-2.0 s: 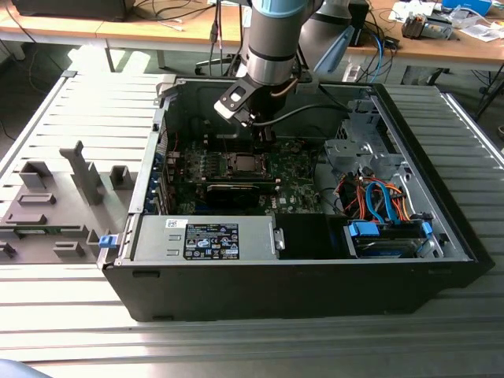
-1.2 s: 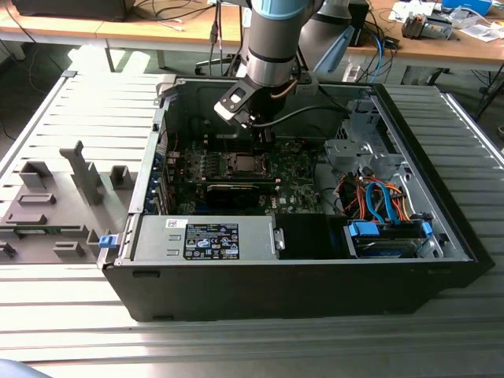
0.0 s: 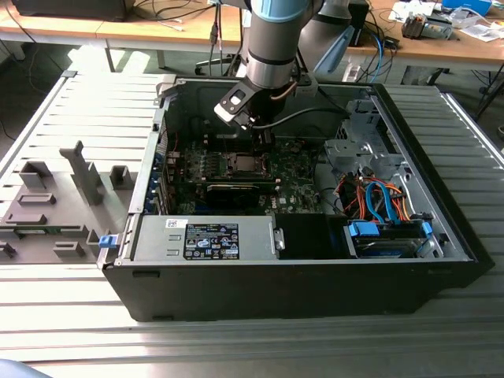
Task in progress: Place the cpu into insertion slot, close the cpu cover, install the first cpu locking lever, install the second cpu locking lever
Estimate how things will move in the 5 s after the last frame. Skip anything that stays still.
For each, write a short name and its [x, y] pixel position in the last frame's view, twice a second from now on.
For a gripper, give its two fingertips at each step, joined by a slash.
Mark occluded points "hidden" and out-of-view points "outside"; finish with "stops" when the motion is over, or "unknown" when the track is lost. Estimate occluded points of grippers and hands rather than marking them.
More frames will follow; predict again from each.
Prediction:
metal CPU socket cover: [262, 158] [262, 158] [262, 158] [261, 158] [261, 158] [261, 158] [260, 158] [258, 158] [255, 158] [252, 159] [249, 161]
gripper: [256, 156]/[256, 156] [256, 156]/[256, 156] [256, 157]/[256, 157] [256, 157]/[256, 157] [256, 158]/[256, 157] [256, 158]/[255, 157] [255, 159]/[255, 159] [252, 159]/[252, 159] [248, 160]/[248, 160] [244, 161]/[244, 161] [240, 162]/[240, 161]

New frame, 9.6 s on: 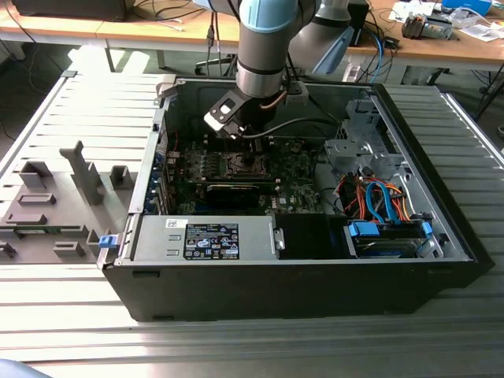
gripper: [248, 163]/[248, 163] [251, 163]/[251, 163] [254, 163]/[254, 163] [256, 163]/[256, 163] [256, 162]/[256, 162] [256, 159]/[256, 159] [257, 156]/[256, 156] [257, 152]/[257, 152] [257, 149]/[257, 148] stops

